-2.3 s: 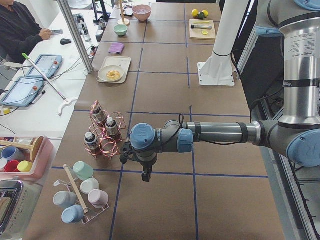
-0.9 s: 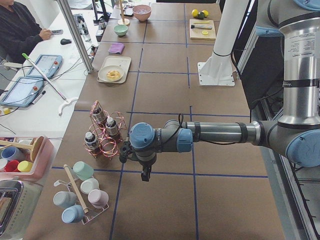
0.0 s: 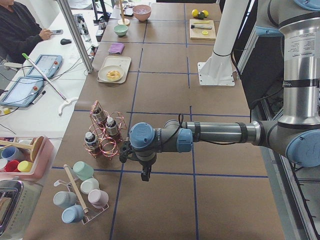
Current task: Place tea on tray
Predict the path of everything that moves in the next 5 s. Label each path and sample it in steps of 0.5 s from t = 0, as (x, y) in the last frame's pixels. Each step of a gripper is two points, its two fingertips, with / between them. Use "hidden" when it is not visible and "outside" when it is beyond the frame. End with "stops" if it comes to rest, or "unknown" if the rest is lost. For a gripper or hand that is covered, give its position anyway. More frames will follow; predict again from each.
robot's left gripper: (148, 176)/(152, 158) (148, 176)/(152, 158) (148, 176)/(152, 158) (147, 175)/(151, 157) (134, 163)/(140, 146) (121, 147)/(128, 131) (118, 136)/(125, 121) (115, 131)/(121, 116) (113, 127)/(118, 113) (111, 126)/(116, 113) (109, 126)/(113, 115)

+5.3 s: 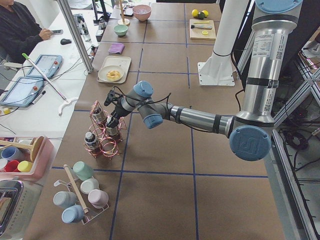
tea bottle with white cap: (113, 130) (113, 129) (113, 128) (116, 121) (118, 113) (123, 105) (135, 88) (147, 72) (150, 68) (151, 65) (152, 62)
robot's left gripper: (108, 127)/(112, 116) (108, 125)/(111, 117) (108, 120)/(110, 116) (102, 119)/(104, 114) (102, 109)/(104, 104) (117, 98)/(119, 93) (132, 86)/(133, 81) (142, 63)/(143, 59) (150, 54)/(150, 51) stops

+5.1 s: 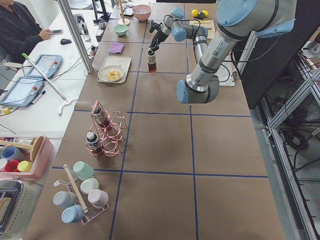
robot's left gripper: (150, 53)/(150, 51) (151, 54)/(151, 47) (152, 48)/(153, 39) (148, 58)/(150, 49) (145, 78)/(148, 69) (145, 103)/(150, 94) (145, 120)/(152, 110) (146, 136)/(154, 123) (146, 139)/(154, 126) stops
robot's right gripper: outside outside outside outside (151, 7)/(152, 5) (155, 20)/(156, 18) (162, 34)/(162, 29) (162, 48)/(163, 41) (156, 52)/(157, 45) (152, 55)/(153, 48) (151, 55)/(152, 49)

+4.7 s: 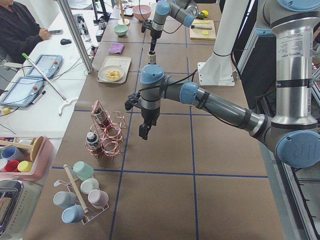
tea bottle with white cap: (152, 61) (152, 61) (149, 58) (145, 55) (141, 51) (130, 47) (123, 47) (120, 49) (117, 51) stops
robot's right gripper: (152, 55)/(153, 48) (151, 55)/(152, 49) (151, 55)/(152, 50) (151, 52)/(151, 50) (140, 41)/(141, 39) (121, 36)/(122, 34) (115, 38)/(116, 36) (114, 41)/(115, 39) (114, 43)/(115, 40) stops

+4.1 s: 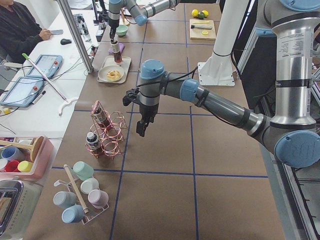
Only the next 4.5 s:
robot's left gripper: (142, 136)/(151, 123) (142, 136)/(151, 123) (142, 136)/(151, 123) (142, 136)/(150, 123) (143, 139)/(151, 126) (146, 165)/(150, 148) (151, 176)/(153, 158) stops
robot's right gripper: (114, 43)/(115, 40) (115, 44)/(115, 42) (114, 45)/(116, 39) (118, 37)/(120, 31) (143, 24)/(143, 19) (155, 12)/(153, 7) (160, 3)/outside (163, 3)/outside stops

